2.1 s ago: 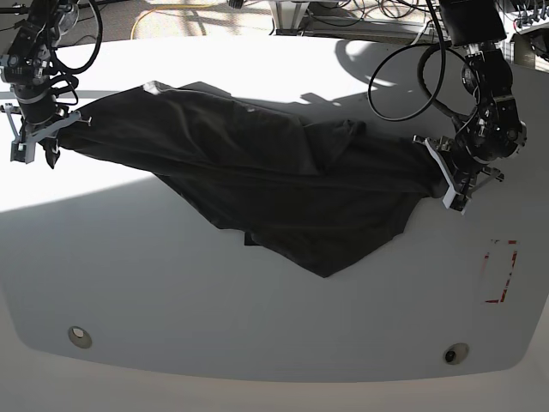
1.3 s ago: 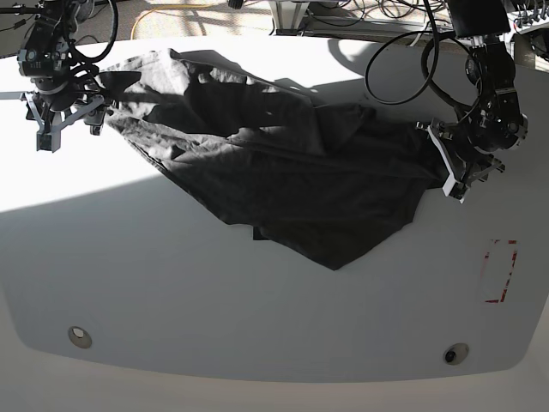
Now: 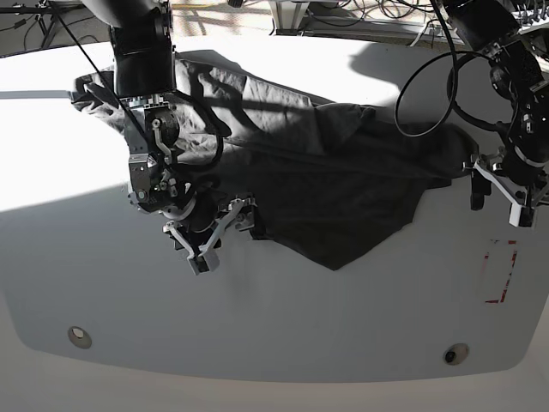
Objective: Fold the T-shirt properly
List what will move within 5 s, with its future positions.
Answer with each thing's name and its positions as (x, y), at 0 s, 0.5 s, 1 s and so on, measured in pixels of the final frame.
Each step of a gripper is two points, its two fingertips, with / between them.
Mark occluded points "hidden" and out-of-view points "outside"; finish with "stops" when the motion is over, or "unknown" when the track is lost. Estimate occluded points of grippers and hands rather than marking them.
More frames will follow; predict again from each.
black T-shirt: (271, 160) (271, 160) (271, 160) (259, 172) (218, 202) (179, 225) stops
robot's left gripper: (509, 220)/(476, 215) (526, 216)/(493, 213) (525, 211)/(493, 208) (523, 211)/(490, 208) (491, 207)/(458, 199) (425, 204)/(393, 191) (334, 196)/(304, 183) (276, 199)/(250, 183) (247, 216)/(224, 207) (236, 225)/(210, 221) (213, 211)/(213, 211)
robot's right gripper: (253, 239)/(214, 246) (261, 221)/(225, 231) (262, 212)/(243, 219) (254, 238)/(252, 239) (178, 296)/(175, 296) (115, 286)/(113, 285) (118, 267)/(115, 266) (121, 260)/(119, 259) (122, 261)/(120, 260) (124, 256)/(121, 255) (124, 254)/(121, 254)

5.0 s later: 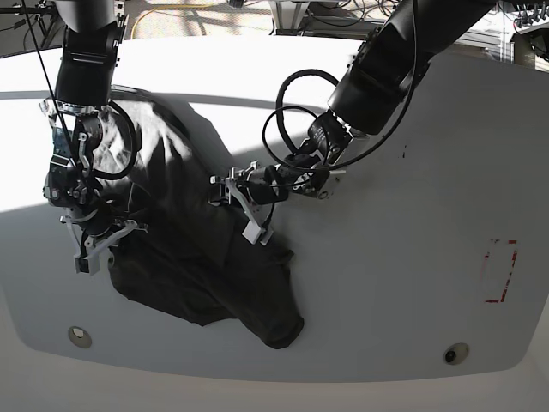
black T-shirt: (176, 227) (191, 214) (234, 197) (256, 200) (228, 193) (228, 185) (228, 185) (228, 185) (226, 185) (240, 185) (293, 189)
robot's left gripper: (213, 211)/(213, 211) (250, 209)/(250, 208) (351, 217)/(350, 216) (450, 212)/(449, 212) (489, 212)/(489, 212) (468, 198)/(468, 198) (418, 190)/(392, 187) (383, 206)/(358, 206) (346, 214)/(330, 215) (377, 206)/(376, 206) (448, 203)/(448, 203)
robot's right gripper: (124, 254)/(121, 254) (123, 254)/(121, 254) (121, 257)/(119, 256) (117, 262)/(115, 262) (102, 216)/(99, 215) (124, 179)/(121, 178) (124, 188)/(119, 187) (139, 201)/(104, 194) (138, 208)/(102, 201) (130, 227)/(97, 217) (128, 257)/(98, 244)

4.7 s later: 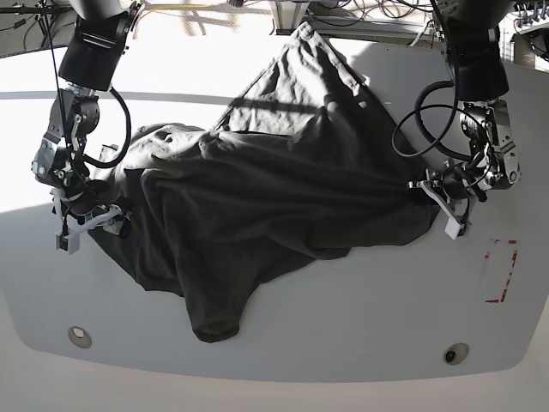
black T-shirt: (262, 187) (314, 191) (337, 196) stops
robot's left gripper: (418, 206)/(418, 206) (467, 220)/(467, 220) (499, 245)/(498, 245) (514, 263)/(492, 263) (541, 256)/(518, 256) (534, 217)/(510, 217) (517, 184)/(494, 183) (484, 138)/(462, 137) (486, 113)/(465, 114) (473, 105)/(453, 105) (430, 119)/(412, 118)
robot's right gripper: (124, 238)/(92, 226) (140, 263)/(110, 250) (158, 259)/(127, 248) (192, 251)/(161, 240) (198, 255)/(168, 244) (190, 248)/(158, 240) (232, 244)/(199, 240) (206, 237)/(205, 236) (205, 236)/(203, 236) stops

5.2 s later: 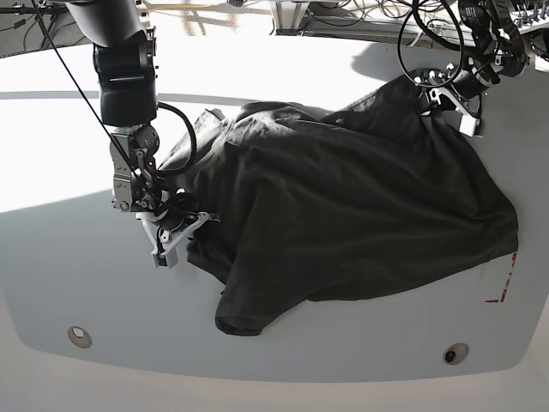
black T-shirt: (339, 199) (340, 189) (324, 229) (333, 260) (340, 295) (323, 317) (306, 340) (285, 322) (268, 250) (283, 208) (295, 179)
robot's left gripper: (422, 114)/(420, 114) (442, 112)/(441, 112) (504, 183)/(502, 182) (532, 256)/(531, 256) outside outside outside (500, 358)/(499, 358) (467, 249)/(465, 249) (468, 155)/(467, 155) (479, 113)/(477, 112)
robot's right gripper: (202, 236)/(200, 236) (200, 229)/(198, 229) (156, 251)/(154, 251) (135, 295)/(133, 295) (110, 360)/(108, 359) outside outside (39, 375)/(36, 375) (65, 268)/(63, 268) (94, 200)/(92, 200) (115, 142)/(112, 143)

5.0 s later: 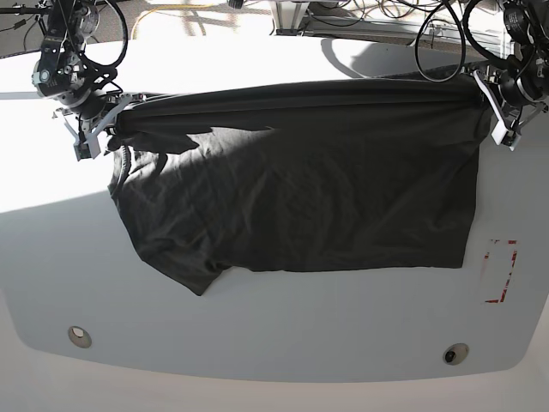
black T-shirt: (295, 179) (298, 172) (300, 165) (303, 161) (304, 159) (304, 159) (304, 159) (304, 159) (304, 161) (304, 174) (303, 194)
robot's left gripper: (479, 113)/(477, 112) (484, 109)/(482, 108) (500, 115)/(480, 106) (504, 149)/(479, 138) (520, 209)/(494, 204) (510, 232)/(485, 230) (482, 220)/(458, 217) (436, 205)/(418, 197) (432, 172)/(426, 169) (432, 188)/(427, 186) (423, 215)/(418, 213)
robot's right gripper: (115, 142)/(112, 143) (128, 116)/(126, 117) (139, 104)/(120, 105) (135, 117)/(102, 114) (113, 175)/(82, 168) (104, 205)/(77, 193) (131, 204)/(101, 198) (161, 180)/(129, 183) (167, 164)/(166, 164) (183, 169)/(181, 170) (171, 202)/(169, 202)

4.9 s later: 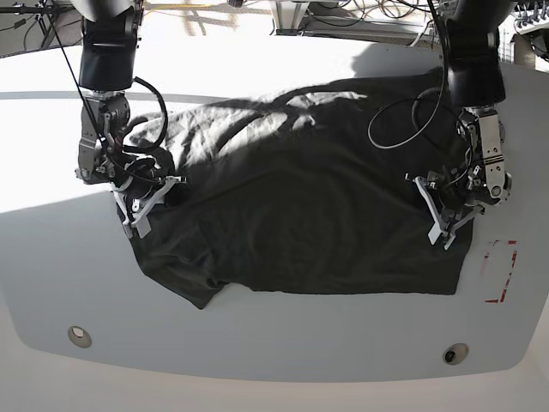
black T-shirt: (304, 192) (300, 200) (297, 207) (295, 209) (295, 209) (294, 208) (291, 206) (290, 205) (289, 205) (287, 205) (281, 207)
robot's left gripper: (424, 210)/(418, 208) (421, 232)/(416, 230) (437, 260)/(417, 253) (471, 216)/(450, 212) (477, 193)/(456, 188) (502, 175)/(483, 176) (476, 145)/(461, 148) (472, 133)/(457, 134) (475, 123)/(459, 123) (436, 124)/(434, 124) (432, 151)/(430, 150)
robot's right gripper: (177, 195)/(175, 195) (155, 215)/(153, 215) (142, 219)/(110, 217) (120, 176)/(91, 168) (128, 159)/(101, 150) (138, 153)/(132, 152) (135, 152)/(133, 152) (135, 152)/(133, 151) (134, 152)/(133, 152) (135, 152)/(133, 151) (124, 165)/(122, 165)

